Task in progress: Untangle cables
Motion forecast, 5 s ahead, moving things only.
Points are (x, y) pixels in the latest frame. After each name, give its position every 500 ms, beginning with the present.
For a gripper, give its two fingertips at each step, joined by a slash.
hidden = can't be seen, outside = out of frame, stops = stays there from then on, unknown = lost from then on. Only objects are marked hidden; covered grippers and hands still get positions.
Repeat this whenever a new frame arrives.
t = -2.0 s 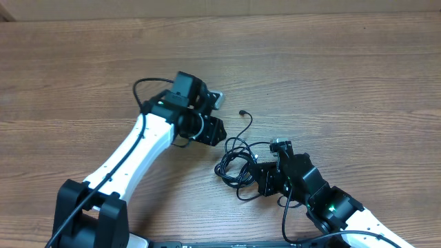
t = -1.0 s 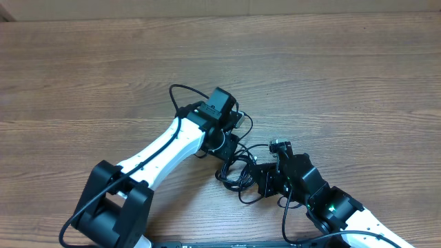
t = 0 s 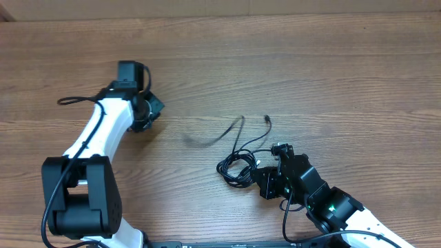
tangled black cables: (238, 163) (236, 160) (233, 147) (243, 129) (245, 120) (244, 118) (232, 117) (210, 122) (191, 133) (210, 138) (209, 130)
robot's left gripper: (152, 116)/(154, 115) (160, 129)/(182, 115) (176, 147)/(200, 133) (193, 141)/(213, 127) (207, 131)/(223, 118) (216, 130)/(232, 116) (224, 125)/(225, 124) (185, 97)/(187, 97) (172, 120)/(173, 121) (197, 120)/(198, 121) (194, 111)/(195, 112)
robot's right gripper: (255, 174)/(255, 174) (255, 173)/(255, 173) (251, 158)/(251, 158) (254, 142)/(254, 142) (254, 136)/(254, 136) (253, 137)/(253, 137) (245, 137)/(245, 138) (225, 158)/(238, 154) (221, 167)/(236, 146) (215, 159)/(226, 138) (220, 156)/(220, 156)

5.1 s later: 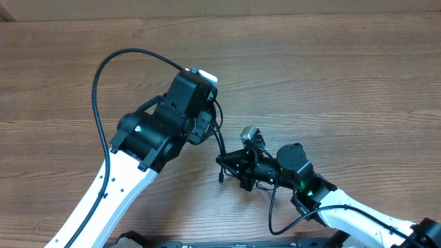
tangled black cables: (208, 127) (216, 124) (228, 123) (238, 118) (247, 112) (225, 102) (210, 100) (221, 123) (228, 123) (231, 115) (215, 101)
robot's left gripper: (188, 107)/(190, 108) (198, 103)/(200, 103) (209, 107)/(210, 108) (225, 106)/(227, 106) (250, 109)/(251, 110) (227, 102)/(229, 103) (204, 93)/(205, 93) (216, 116)/(216, 117) (224, 112)/(224, 113) (223, 101)/(224, 101) (205, 88)/(206, 88)
robot's right gripper: (219, 159)/(219, 159) (211, 167)/(211, 167) (225, 132)/(225, 132) (230, 107)/(230, 107) (236, 102)/(236, 102) (227, 119)/(236, 119) (230, 134)/(243, 133) (242, 123)/(255, 120) (246, 121)/(254, 119) (233, 116)/(239, 114) (217, 137)/(221, 135)

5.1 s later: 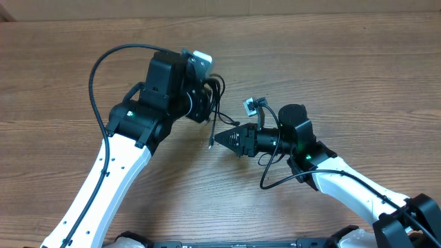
tangled black cables: (212, 99) (227, 132) (235, 138) (238, 140) (237, 140) (237, 140) (238, 138) (236, 135) (233, 136) (229, 137) (229, 131)
robot's left gripper: (204, 91)/(205, 92) (220, 122)/(221, 123) (237, 128)/(237, 129) (232, 103)/(240, 114) (229, 100)/(237, 110) (230, 104)/(238, 112) (231, 110)/(235, 113) (207, 98)/(208, 98) (203, 104)/(203, 104) (219, 113)/(219, 113) (219, 113)/(219, 113)
robot's right gripper: (217, 137)/(221, 135) (246, 131)/(250, 120) (240, 134)/(240, 132) (239, 133)/(239, 133) (239, 133)/(240, 133) (240, 133)/(240, 133) (240, 131)/(240, 131) (239, 135)/(240, 132) (239, 133)/(242, 127) (238, 122)/(244, 111) (224, 124)/(225, 123)

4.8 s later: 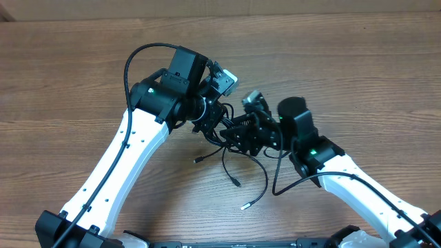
tangled black cables: (227, 137) (230, 122) (234, 107) (249, 98) (244, 104) (233, 113) (222, 122) (219, 127) (219, 129) (215, 132) (216, 135)
robot's left gripper: (220, 113)/(220, 113) (208, 109)/(208, 109) (188, 98)/(188, 98) (188, 108)/(188, 108) (187, 91)/(187, 91) (210, 86)/(211, 86) (213, 88)/(213, 88) (214, 92)/(214, 92) (224, 96)/(224, 96) (209, 92)/(210, 92) (205, 96)/(205, 96)
robot's right gripper: (223, 132)/(232, 122) (228, 122)/(228, 121) (255, 99)/(255, 99) (286, 88)/(286, 88) (307, 96)/(313, 98) (252, 121)/(266, 121) (233, 117)/(249, 115) (235, 105)/(249, 107) (227, 100)/(235, 105) (218, 107)/(218, 107) (212, 108)/(212, 108)

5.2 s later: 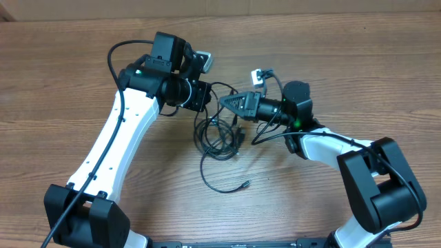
tangled black cables: (218, 136) (225, 135) (228, 136) (226, 136) (227, 136) (227, 136) (227, 136) (225, 134) (222, 117) (225, 98) (232, 97)
robot's left gripper: (210, 99)/(210, 99) (221, 102)/(221, 102) (224, 105)/(224, 105) (229, 107)/(230, 108) (230, 107)/(230, 107) (233, 111)/(235, 112) (237, 110)/(237, 110) (225, 105)/(225, 105) (223, 92)/(223, 92) (222, 69)/(223, 68) (226, 68)/(226, 68)
robot's right gripper: (223, 99)/(223, 99) (226, 97)/(226, 97) (227, 94)/(227, 94) (229, 92)/(229, 92) (233, 95)/(233, 95) (233, 92)/(233, 92) (233, 92)/(233, 93) (240, 93)/(248, 100) (236, 118)/(252, 122) (248, 120)/(271, 130) (241, 118)/(260, 136)

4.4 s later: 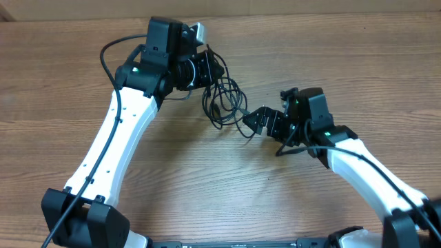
tangled black cables: (223, 99) (231, 97) (238, 96) (227, 87) (177, 83) (226, 83) (248, 82) (269, 83) (261, 97) (242, 118) (245, 119)
robot's left gripper: (222, 70)/(223, 70) (224, 67)/(224, 67) (237, 54)/(237, 53) (204, 32)/(204, 32) (196, 39)/(196, 38) (234, 46)/(234, 46) (259, 28)/(259, 28) (231, 20)/(231, 20) (204, 35)/(204, 35) (202, 71)/(212, 66) (190, 106)/(214, 99)
robot's right gripper: (246, 121)/(268, 130) (244, 117)/(263, 132) (247, 116)/(263, 142) (294, 119)/(310, 147) (300, 127)/(317, 145) (266, 104)/(286, 113) (250, 106)/(275, 113) (308, 113)/(331, 133) (348, 121)/(367, 147) (305, 116)/(327, 133) (284, 115)/(303, 127)

